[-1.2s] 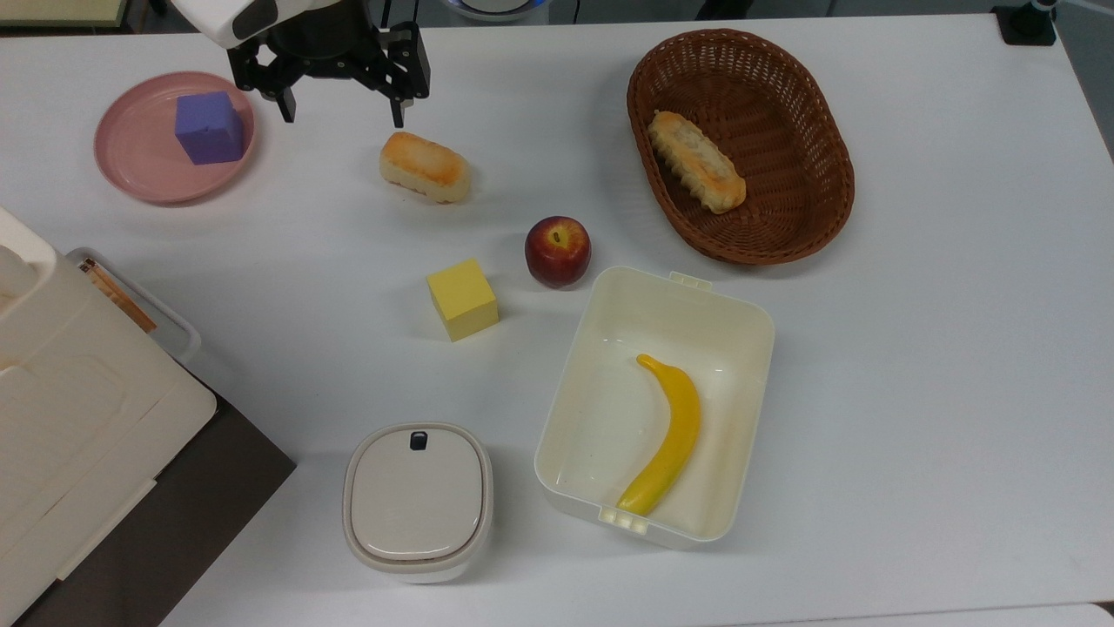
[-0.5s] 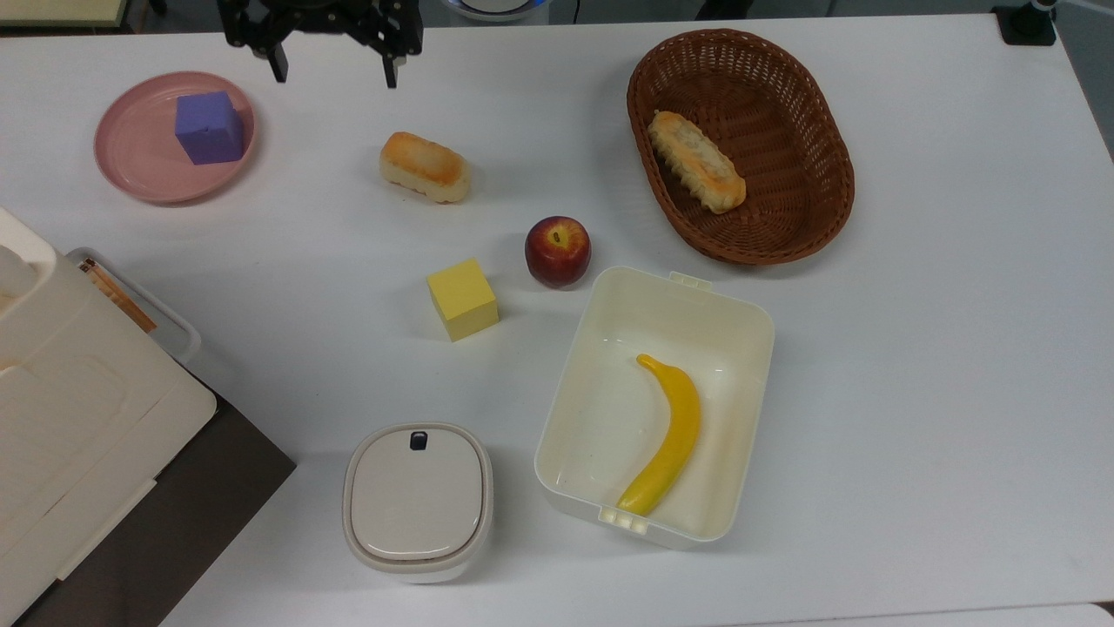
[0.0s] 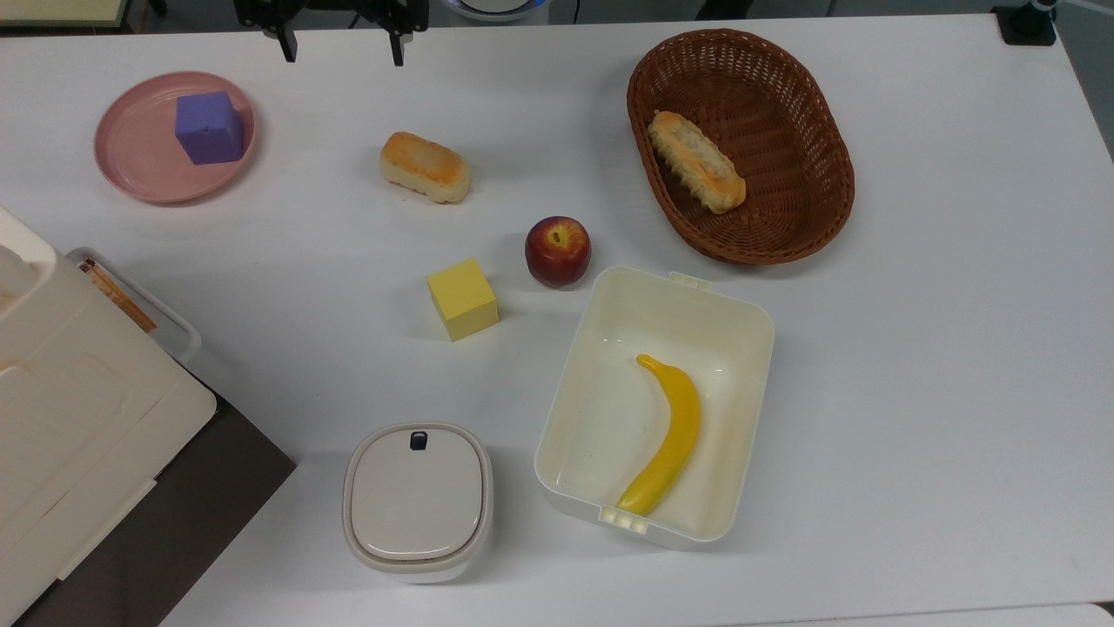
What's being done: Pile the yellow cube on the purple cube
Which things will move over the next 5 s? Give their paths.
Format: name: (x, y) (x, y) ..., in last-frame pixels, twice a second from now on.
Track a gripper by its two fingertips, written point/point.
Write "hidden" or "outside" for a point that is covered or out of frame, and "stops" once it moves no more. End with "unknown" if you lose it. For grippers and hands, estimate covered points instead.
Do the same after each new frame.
yellow cube: (463, 300) (463, 300) (463, 300) (463, 300) (463, 300) (466, 300) (438, 278) (329, 183) (245, 118) (175, 69) (174, 75)
gripper: (296, 55)/(394, 59) (291, 60)/(389, 61) (331, 144)/(420, 140) (392, 244)/(474, 233) (424, 287)/(501, 273) (431, 302)/(498, 289) (427, 297)/(472, 290) (305, 179)/(354, 175) (173, 85)/(223, 79) (133, 61)/(179, 52) (151, 83)/(191, 70)

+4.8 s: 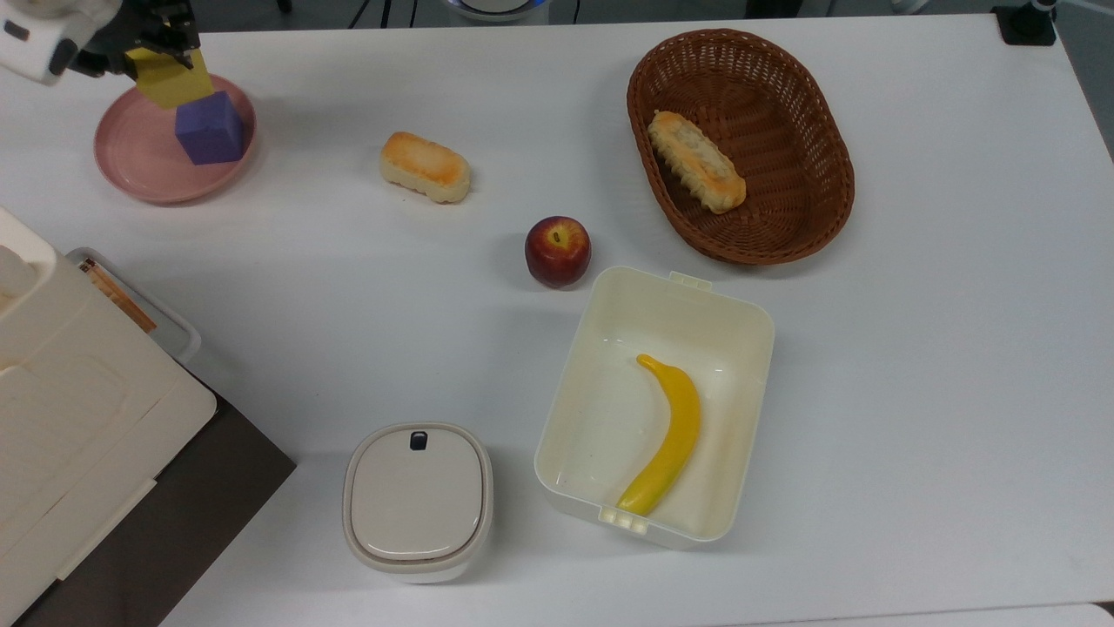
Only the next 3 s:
yellow cube: (169, 68) (180, 82) (183, 85) stops
gripper: (142, 73)/(186, 61) (159, 93)/(198, 79) (157, 97)/(199, 82) (133, 98)/(203, 73) (115, 88)/(199, 69) (230, 113)/(323, 116) (333, 120)/(428, 128)

